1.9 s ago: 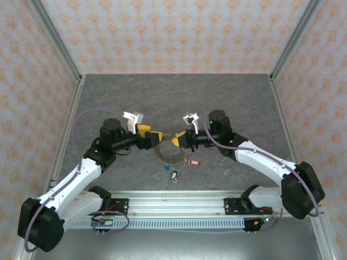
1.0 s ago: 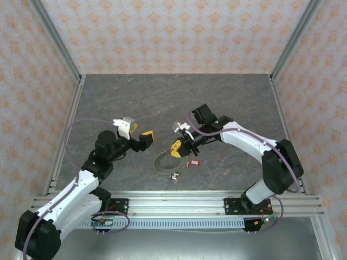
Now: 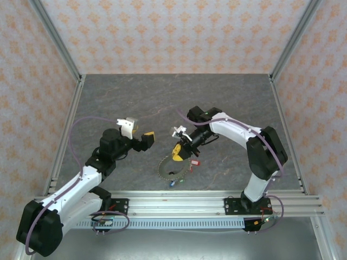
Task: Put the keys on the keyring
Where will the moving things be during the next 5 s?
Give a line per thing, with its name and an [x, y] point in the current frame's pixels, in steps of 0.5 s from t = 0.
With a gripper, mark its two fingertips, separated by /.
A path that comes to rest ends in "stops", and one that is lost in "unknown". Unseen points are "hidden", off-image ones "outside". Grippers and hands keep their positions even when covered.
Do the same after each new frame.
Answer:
large metal keyring disc: [173, 167] [173, 166] [172, 165] [173, 154] [176, 141] [177, 137] [173, 141] [171, 138] [172, 136] [170, 135] [165, 144]
key with red tag: [191, 169] [189, 166] [189, 166] [191, 162] [193, 154] [193, 152] hidden hidden hidden hidden [176, 168]
key with green tag: [180, 181] [180, 180] [179, 180] [180, 168] [183, 154] [184, 150] hidden hidden hidden hidden [182, 157]
key with blue tag: [172, 184] [171, 183] [171, 184] [174, 170] [179, 152] [179, 147] hidden hidden hidden hidden [182, 151]
robot's left gripper: [138, 127]/[153, 133] [141, 128]/[155, 134] [146, 129]/[159, 137] [141, 127]/[155, 133] [127, 129]/[143, 131] [139, 134]/[150, 131] [157, 134]/[166, 126] [156, 135]/[163, 123] [159, 136]/[164, 127] [165, 129]/[166, 128] [161, 133]/[162, 133]
robot's right gripper: [174, 159]/[174, 159] [172, 158]/[172, 158] [171, 157]/[171, 157] [172, 151]/[172, 150] [178, 136]/[178, 136] [181, 136]/[181, 136] [176, 141]/[176, 140] [167, 143]/[167, 143] [167, 139]/[167, 139] [169, 147]/[170, 142] [194, 133]/[198, 129]

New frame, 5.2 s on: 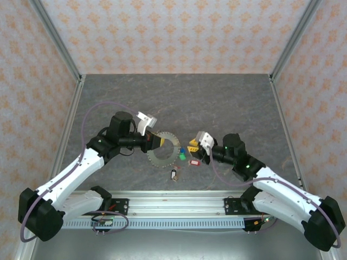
robot's right gripper: [188, 147]/[190, 143] [182, 157]/[183, 154] [186, 156]/[187, 152] [184, 160]/[184, 157] [179, 167]/[179, 165] [178, 161]/[179, 159] [182, 154]/[183, 151] [183, 150]/[184, 147] [179, 152]/[181, 148] stops

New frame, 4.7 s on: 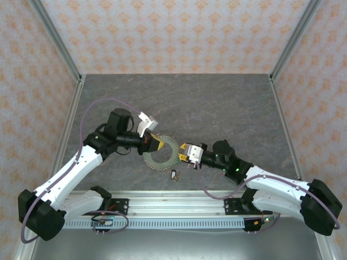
large metal keyring disc: [161, 153] [161, 153] [161, 153] [161, 151] [164, 150] [167, 149] [166, 150] stops
key with red tag: hidden [166, 171] hidden hidden hidden hidden [172, 163] [174, 161] [169, 166] stops
key with green tag: [178, 159] [178, 160] [178, 160] [178, 159] [178, 156] [177, 152] [176, 151] [177, 151] [175, 154] stops
key with blue tag: hidden [178, 157] [178, 157] hidden hidden hidden hidden [177, 147] [174, 150] stops
robot's left gripper: [163, 143]/[163, 144] [163, 143]/[163, 144] [163, 143]/[163, 143] [163, 142]/[163, 143] [164, 139]/[164, 139] [165, 141]/[168, 141] [155, 141]/[165, 141] [146, 129]/[160, 131] [159, 132]/[166, 140] [164, 142]/[168, 149] [170, 142]/[172, 148]
robot's right gripper: [179, 154]/[181, 148] [179, 153]/[180, 150] [179, 152]/[179, 149] [179, 149]/[179, 149] [183, 146]/[183, 146] [183, 149]/[183, 149] [182, 146]/[182, 146] [179, 142]/[179, 142] [176, 144]/[176, 144] stops

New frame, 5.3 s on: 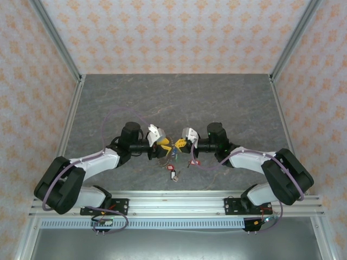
key with red tag: [194, 162] [194, 162] [194, 162] [194, 162] [194, 162] hidden hidden [194, 163] [193, 162] [182, 150] [174, 150]
robot's right gripper: [176, 145]/[176, 145] [176, 146]/[176, 146] [175, 146]/[175, 146] [176, 146]/[176, 144] [195, 140]/[199, 139] [187, 159]/[192, 157] [186, 161]/[190, 159] [189, 160]/[191, 158] [190, 157]/[190, 157] [180, 144]/[180, 144] [171, 147]/[171, 147]

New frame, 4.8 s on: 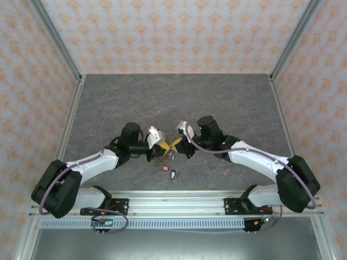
large metal keyring disc: [163, 150] [164, 150] [164, 150] [165, 151] [167, 150] [168, 149] [170, 148] [170, 147] stops
key with red tag: [175, 150] [173, 151] [173, 151] [181, 147] [181, 147] stops
key with red tag: [165, 168] [165, 168] [165, 168] [177, 164] stops
key with green tag: [173, 157] [173, 158] [173, 157] [182, 154] [182, 153] [183, 152] [183, 152] [183, 152] [182, 153] stops
key with blue tag: [171, 154] [171, 154] [171, 154] hidden hidden hidden hidden hidden hidden [181, 151] [181, 151]
robot's left gripper: [170, 149]/[170, 149] [170, 149]/[170, 149] [169, 149]/[169, 149] [170, 149]/[170, 149] [172, 147]/[174, 150] [178, 142]/[179, 145] [181, 144]/[181, 145] stops
robot's right gripper: [173, 146]/[173, 146] [171, 145]/[171, 145] [171, 145]/[171, 145] [178, 143]/[178, 143] [179, 142]/[179, 142] [180, 141]/[180, 141] [181, 142]/[181, 142] [183, 141]/[183, 141] [187, 143]/[189, 141] [189, 139]/[191, 138] [185, 143]/[185, 142]

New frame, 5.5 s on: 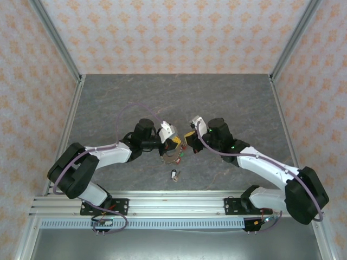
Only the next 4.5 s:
large metal keyring disc: [171, 145] [167, 152] [166, 155] [165, 157] [164, 160] [163, 161] [163, 161] [166, 157] [170, 152] [170, 129]
key with red tag: [183, 146] [182, 150] [181, 153] [182, 154] [183, 158] [184, 160] [184, 160] [185, 159] [188, 158] [182, 141]
key with red tag: [178, 160] [175, 163] [173, 166] [173, 168] [171, 167] [169, 165] [169, 165] [170, 167] [171, 169] [165, 146]
key with green tag: [181, 154] [180, 156] [179, 158] [181, 158] [182, 164] [182, 167] [182, 167] [182, 165] [183, 161] [176, 147]
robot's left gripper: [181, 142]/[181, 142] [178, 146]/[178, 146] [178, 147]/[178, 147] [177, 147]/[177, 147] [177, 156]/[178, 158] [162, 148]/[168, 151] [140, 163]/[153, 160] [153, 161]/[157, 160] [151, 154]/[163, 149] [155, 141]/[164, 133]
robot's right gripper: [185, 137]/[185, 137] [180, 144]/[180, 144] [180, 147]/[180, 147] [178, 146]/[178, 146] [188, 141]/[193, 139] [177, 145]/[182, 143] [171, 151]/[176, 150] [169, 154]/[173, 153] [175, 144]/[176, 144] [179, 127]/[179, 127]

